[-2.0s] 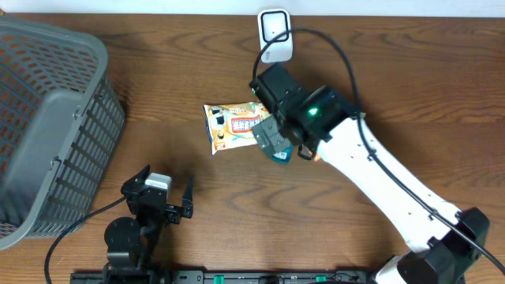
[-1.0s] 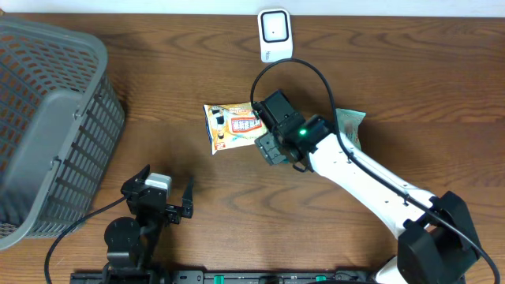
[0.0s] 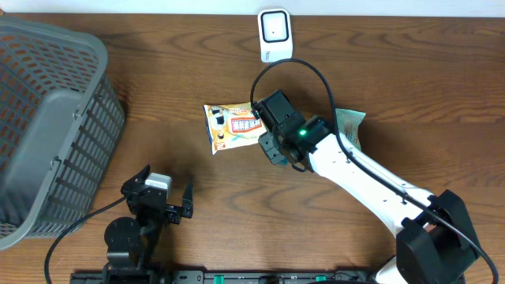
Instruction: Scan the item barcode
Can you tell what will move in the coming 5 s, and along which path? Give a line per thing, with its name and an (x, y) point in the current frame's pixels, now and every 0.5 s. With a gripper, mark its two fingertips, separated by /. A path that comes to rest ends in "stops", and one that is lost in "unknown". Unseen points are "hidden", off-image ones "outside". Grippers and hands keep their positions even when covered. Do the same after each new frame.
teal mouthwash bottle: (284, 139) (282, 141) (281, 143) (304, 148) (310, 153) (311, 158) (325, 155) (362, 140) (350, 102) (319, 62) (299, 28)
robot's right gripper: (270, 142)/(283, 134) (268, 144)/(278, 137) (279, 136)/(288, 132) (320, 132)/(323, 128) (322, 144)/(323, 139) (323, 144)/(322, 141) (325, 164)/(326, 161) (368, 136)/(379, 135) (340, 95)/(352, 94) (317, 36)/(329, 32) (280, 7)/(287, 2)

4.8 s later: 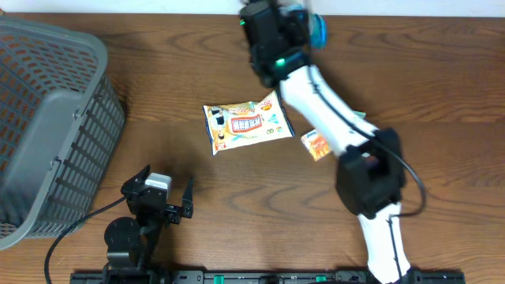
teal mouthwash bottle: (304, 28) (291, 28) (279, 28) (270, 24) (339, 14) (440, 67) (471, 103) (484, 131) (491, 146) hidden (491, 146)
robot's right gripper: (291, 16)/(301, 11) (277, 26)/(280, 20) (263, 33)/(266, 27) (254, 23)/(259, 18) (322, 5)/outside (447, 55)/(456, 49) outside (497, 105)/outside (471, 21)/outside (334, 58)/(362, 70) (344, 113)/(380, 129)

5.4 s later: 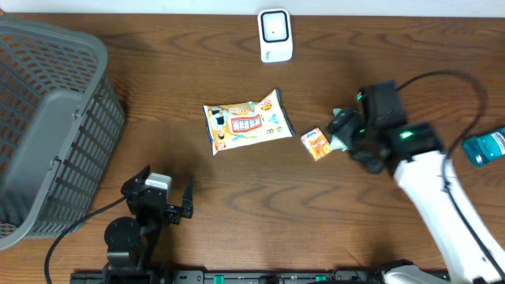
small orange tissue pack: (316, 144) (316, 144) (314, 142) (310, 148) (303, 168) (299, 196) (301, 205) (301, 198) (302, 182) (307, 152) (311, 123)
robot's right gripper: (330, 125)/(356, 151) (317, 145)/(331, 163) (321, 144)/(331, 158) (322, 142)/(323, 142) (308, 170)/(308, 170) (305, 201)/(306, 202) (309, 218)/(309, 218) (306, 207)/(306, 207) (307, 197)/(307, 197) (313, 200)/(313, 200) (319, 114)/(320, 114)

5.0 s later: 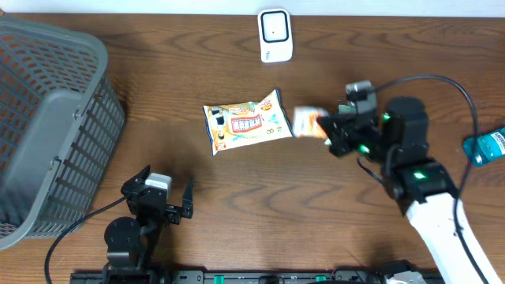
small orange tissue pack: (311, 123) (295, 66) (278, 28) (273, 23) (286, 17) hidden hidden (480, 120) stops
robot's right gripper: (319, 114)/(320, 114) (304, 55)/(304, 55) (286, 24)/(286, 24) (283, 19)/(283, 19) (289, 19)/(289, 19) (438, 15)/(438, 15) (497, 100)/(497, 100) (490, 85)/outside (438, 19)/(476, 29) (330, 90)/(368, 97) (347, 117)/(382, 128)

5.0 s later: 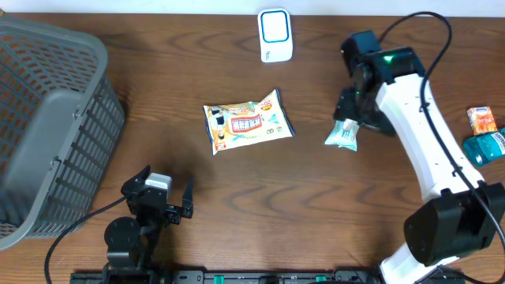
mint green wipes packet: (347, 127) (347, 127) (347, 127) (348, 126) (347, 122) (341, 142) (334, 168) (329, 179) (327, 167) (331, 145) (336, 140)
robot's right gripper: (347, 117)/(382, 128) (357, 128)/(383, 145) (348, 125)/(368, 138) (352, 127)/(362, 134) (349, 120)/(350, 121) (339, 155)/(340, 156) (327, 180)/(327, 181) (325, 187)/(325, 187) (324, 176)/(324, 176) (326, 154)/(326, 154) (331, 144)/(331, 144)

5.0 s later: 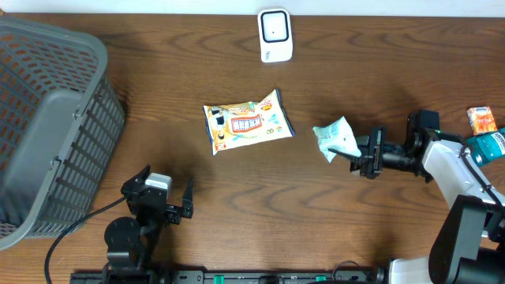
mint green wipes packet: (336, 140) (333, 153) (325, 152) (316, 151) (315, 133) (310, 111) (292, 68) (281, 40) (319, 48) (390, 73) (451, 101)
robot's right gripper: (331, 144)/(331, 144) (329, 153)/(329, 153) (311, 160)/(311, 160) (314, 149)/(314, 149) (321, 142)/(321, 142) (306, 99)/(306, 99) (290, 53)/(290, 53) (283, 33)/(283, 33) (292, 45)/(292, 45) (434, 67)/(436, 68) (469, 100)/(484, 112)

